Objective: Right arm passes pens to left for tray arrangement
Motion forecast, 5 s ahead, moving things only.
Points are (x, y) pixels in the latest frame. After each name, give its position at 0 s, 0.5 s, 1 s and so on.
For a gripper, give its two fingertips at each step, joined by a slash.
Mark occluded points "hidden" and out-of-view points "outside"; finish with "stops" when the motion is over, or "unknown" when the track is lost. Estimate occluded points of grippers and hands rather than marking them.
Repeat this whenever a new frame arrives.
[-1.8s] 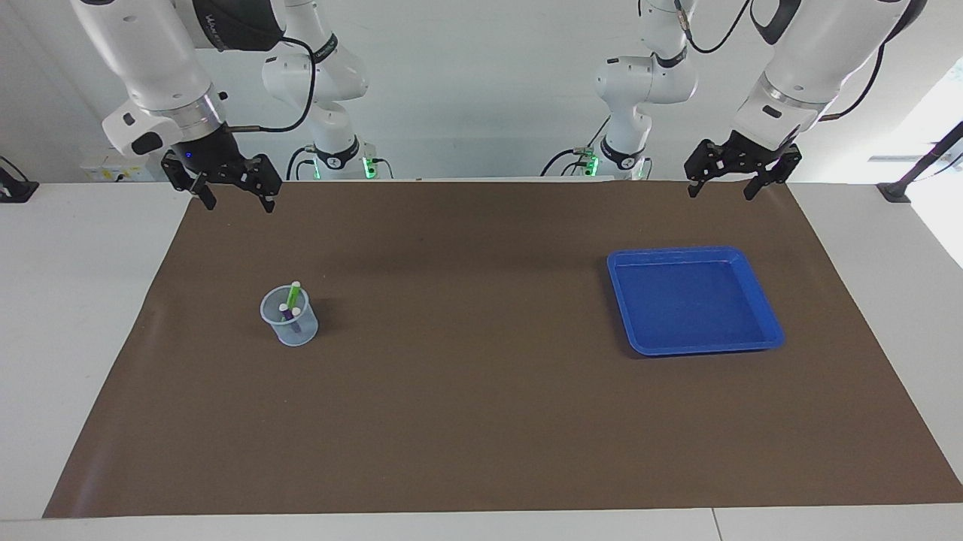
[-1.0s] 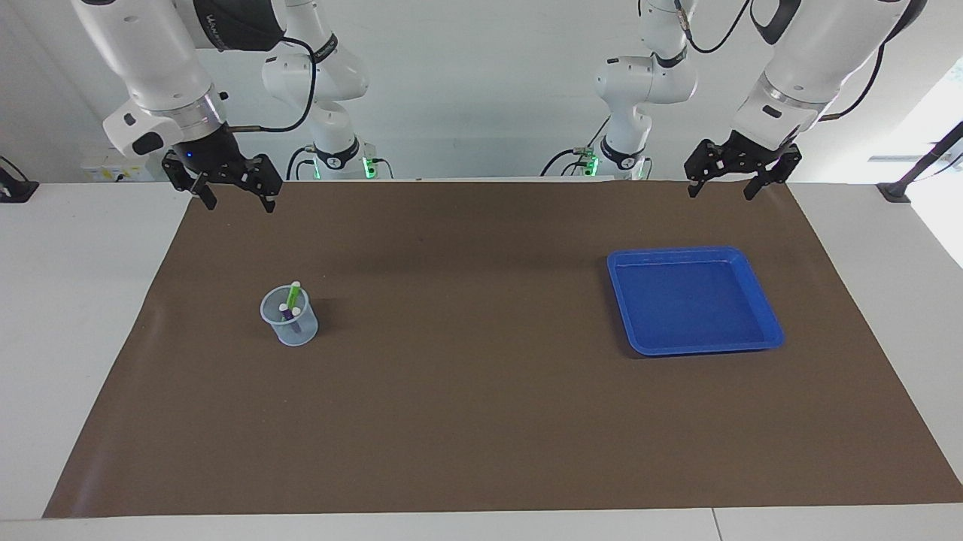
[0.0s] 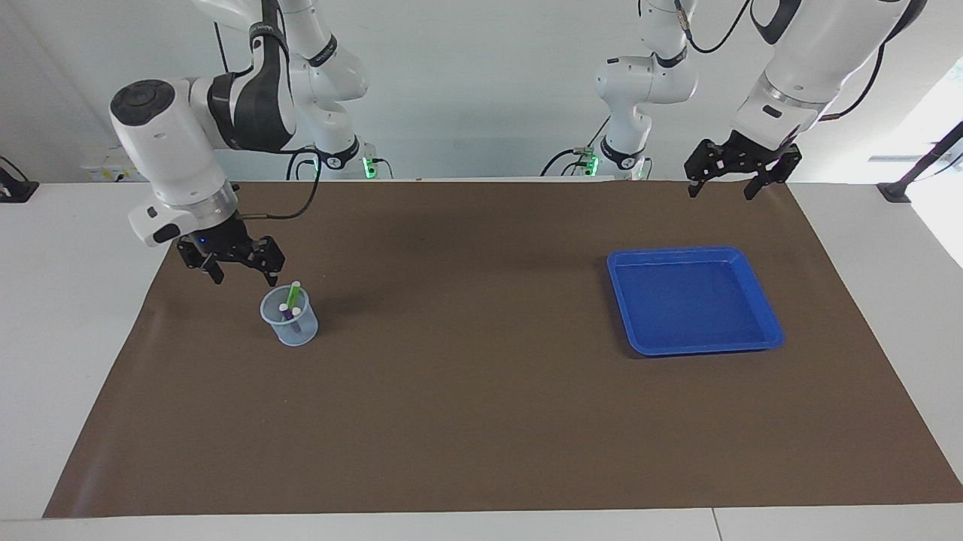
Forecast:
purple pen: (292, 322) (292, 322) (292, 322) (292, 322) (291, 323) (307, 307) (341, 276) (374, 246) (457, 220) (507, 201) (530, 193)
robot's left gripper: (696, 193)/(748, 194) (696, 193)/(748, 194) (696, 193)/(748, 194) (696, 193)/(748, 194) (695, 192)/(747, 193) (695, 190)/(747, 191) (700, 184)/(752, 185) (679, 183)/(725, 182) (627, 184)/(649, 167) (590, 187)/(588, 155) (570, 205)/(555, 166)
robot's right gripper: (222, 282)/(272, 284) (235, 307)/(284, 307) (255, 310)/(298, 308) (267, 311)/(290, 310) (275, 311)/(284, 310) (268, 306)/(277, 306) (271, 246)/(280, 245) (343, 225)/(350, 223) (433, 201)/(438, 199) (478, 185)/(483, 184) (497, 177)/(502, 178)

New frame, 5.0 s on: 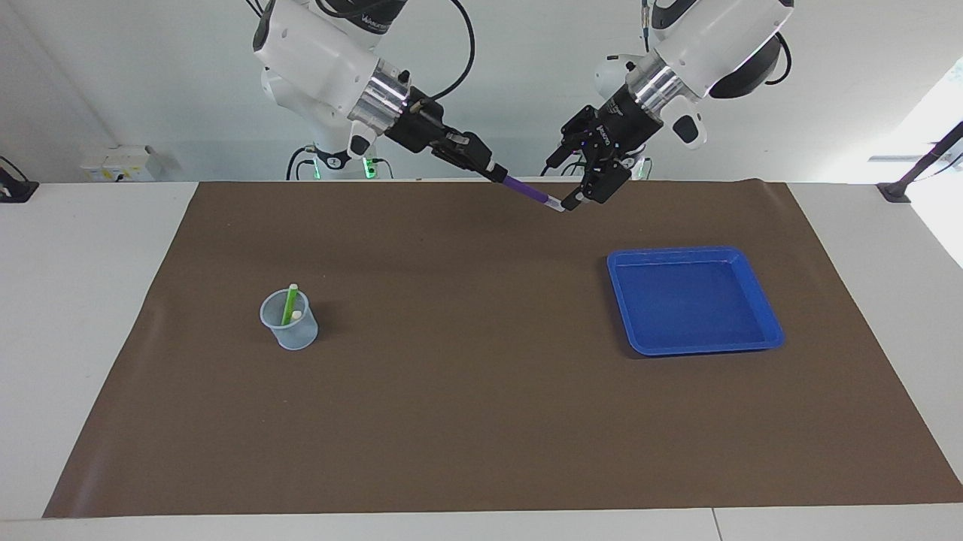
purple pen: (531, 192) (539, 187) (540, 186) (542, 184) (545, 182) (546, 182) (546, 182) (551, 184) (607, 213) (677, 241) (676, 271)
robot's left gripper: (567, 205)/(552, 167) (539, 206)/(528, 170) (535, 201)/(528, 170) (535, 198)/(529, 170) (534, 193)/(532, 181) (536, 193)/(534, 186) (535, 193)/(534, 186) (538, 194)/(537, 188) (596, 222)/(597, 217) (668, 246)/(673, 244) (677, 279)/(684, 278)
robot's right gripper: (499, 176)/(503, 177) (509, 171)/(513, 171) (509, 171)/(514, 171) (510, 172)/(515, 172) (513, 170)/(518, 170) (514, 168)/(520, 168) (512, 170)/(520, 170) (488, 176)/(516, 176) (406, 219)/(443, 220) (305, 247)/(353, 247) (269, 298)/(317, 294)

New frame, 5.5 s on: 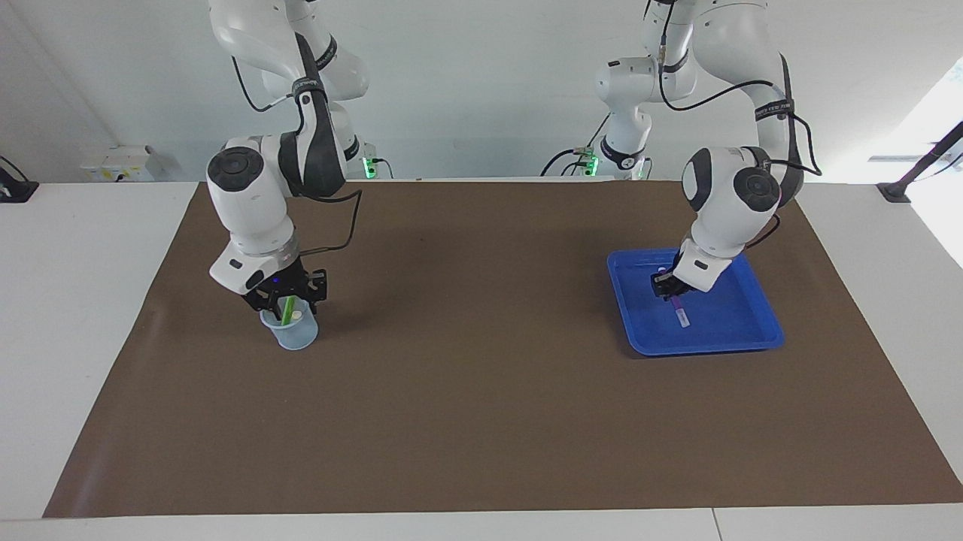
yellow pen: (296, 325) (296, 325) (298, 323) (296, 310) (330, 270) (411, 247) (473, 225) (517, 216) (527, 215) stops
robot's left gripper: (667, 300)/(674, 299) (660, 307)/(667, 306) (654, 306)/(675, 304) (649, 305)/(687, 301) (667, 289)/(705, 283) (666, 255)/(696, 239) (639, 228)/(646, 199) (578, 211)/(567, 176) (557, 205)/(537, 171) (544, 223)/(520, 189) (542, 230)/(518, 199)
robot's right gripper: (281, 317)/(313, 311) (287, 319)/(310, 315) (292, 319)/(300, 317) (281, 309)/(291, 308) (305, 262)/(316, 261) (386, 247)/(393, 249) (444, 223)/(449, 226) (484, 215)/(488, 220) (492, 213)/(496, 218) stops

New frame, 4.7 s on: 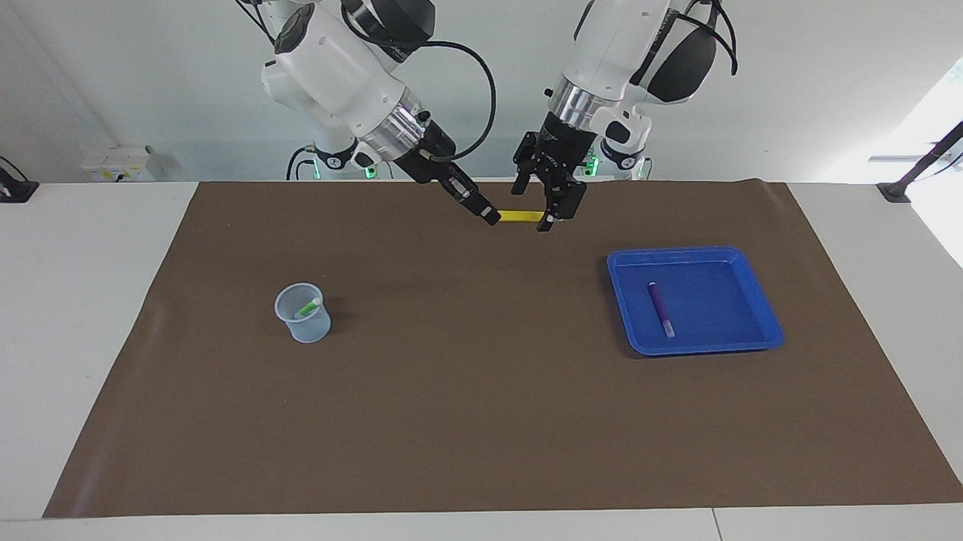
yellow pen: (528, 216) (528, 219) (528, 218) (528, 216) (529, 218) (569, 237) (674, 256) (688, 275) (701, 294) (705, 303) (702, 305)
robot's left gripper: (543, 229)/(518, 196) (540, 229)/(518, 200) (534, 227)/(523, 212) (534, 224)/(529, 218) (532, 224)/(528, 218) (579, 245)/(576, 239) (680, 265)/(682, 259) (719, 274)/(725, 271) (714, 305)/(721, 303) (702, 312)/(709, 311) (700, 313)/(708, 312)
robot's right gripper: (493, 216)/(496, 220) (493, 218)/(496, 222) (493, 218)/(496, 222) (493, 218)/(496, 222) (481, 213)/(496, 230) (411, 234)/(441, 252) (325, 266)/(368, 278) (297, 287)/(339, 292) (301, 302)/(337, 303) (299, 303)/(334, 303) (306, 306)/(315, 306)

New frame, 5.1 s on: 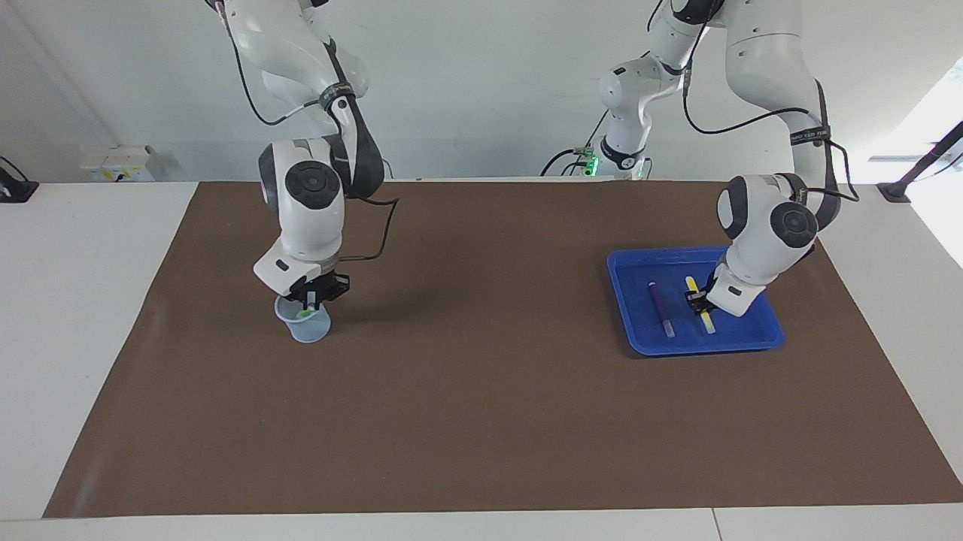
green pen: (305, 314) (299, 313) (300, 289) (344, 270) (421, 247) (482, 237) (507, 229) (540, 217) (561, 209) stops
robot's left gripper: (700, 313)/(708, 312) (692, 313)/(721, 308) (690, 313)/(728, 305) (698, 286)/(733, 274) (673, 254)/(689, 230) (623, 221)/(619, 188) (587, 215)/(568, 177) (568, 226)/(546, 186) (560, 231)/(537, 192) (560, 222)/(541, 185) (556, 220)/(544, 196)
robot's right gripper: (307, 307)/(315, 307) (301, 308)/(310, 308) (294, 277)/(304, 278) (328, 259)/(338, 259) (409, 234)/(417, 235) (462, 225)/(468, 227) (480, 218)/(486, 220) (514, 206)/(519, 208) (535, 197)/(540, 200) stops

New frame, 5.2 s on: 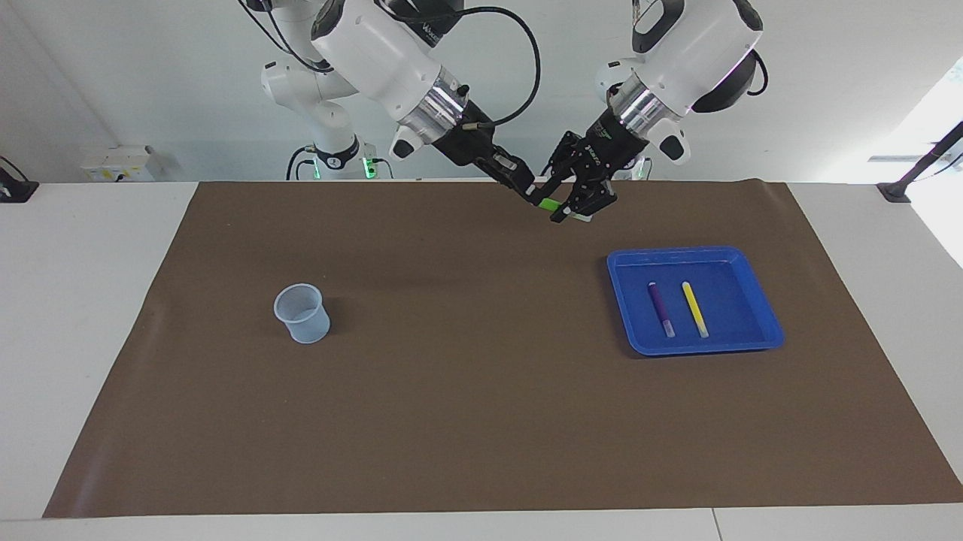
green pen: (563, 209) (563, 206) (564, 206) (573, 209) (614, 227) (689, 250) (741, 281) (731, 298) stops
robot's left gripper: (556, 220)/(544, 197) (559, 216)/(555, 209) (559, 217)/(555, 210) (559, 217)/(556, 210) (607, 237)/(607, 231) (687, 252)/(692, 248) (737, 286)/(744, 284) (724, 300)/(732, 299) (730, 300)/(742, 297) (719, 302)/(755, 292) (719, 303)/(755, 293)
robot's right gripper: (535, 198)/(540, 200) (535, 196)/(541, 198) (535, 196)/(540, 199) (482, 214)/(510, 226) (404, 241)/(441, 254) (335, 262)/(378, 274) (259, 261)/(310, 270) (183, 223)/(239, 228) (178, 198)/(234, 203) (188, 192)/(243, 197) (190, 192)/(246, 197)

